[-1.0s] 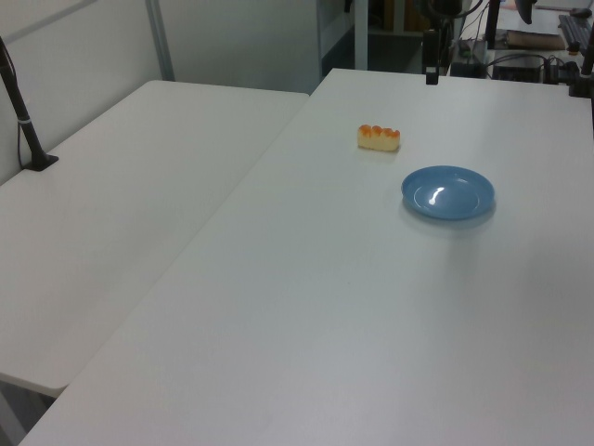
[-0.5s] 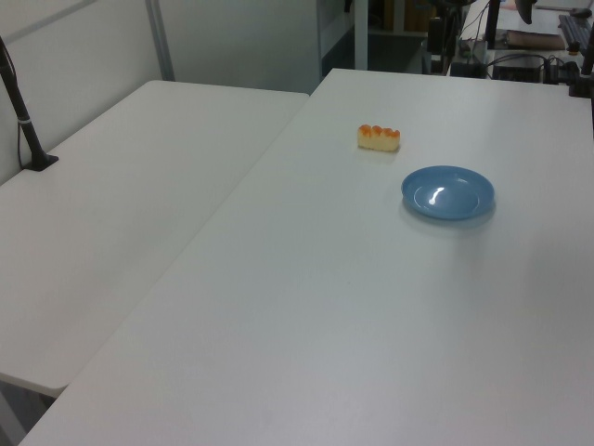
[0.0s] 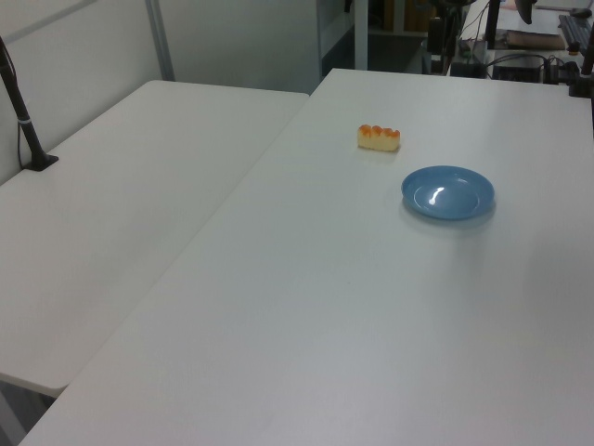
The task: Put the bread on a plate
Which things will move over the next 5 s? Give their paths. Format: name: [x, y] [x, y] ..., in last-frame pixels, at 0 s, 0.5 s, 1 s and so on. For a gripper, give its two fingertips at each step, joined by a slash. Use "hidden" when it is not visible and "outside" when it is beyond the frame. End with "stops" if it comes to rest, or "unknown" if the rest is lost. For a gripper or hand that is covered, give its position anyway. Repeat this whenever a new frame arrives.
small bread loaf with orange top: [379, 138] [379, 138] [379, 138] [379, 138] [379, 138] [379, 138] [379, 138] [375, 128] [391, 123] [422, 144] [439, 182]
gripper: [449, 56]/[437, 72] [449, 56]/[437, 72] [434, 57]/[421, 73] [405, 70]/[388, 86] [397, 92]/[379, 108] [400, 111]/[383, 128] [395, 128]/[379, 145] [385, 127]/[374, 138] [398, 123]/[389, 134] [432, 136]/[427, 147] [445, 163]/[441, 177]

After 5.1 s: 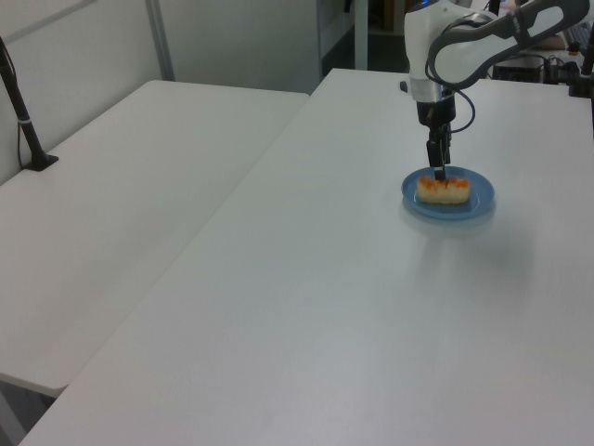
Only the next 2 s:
gripper: [446, 164]/[441, 178] [447, 150]/[441, 169] [426, 85]/[415, 103] [432, 60]/[421, 76] [437, 62]/[426, 79]

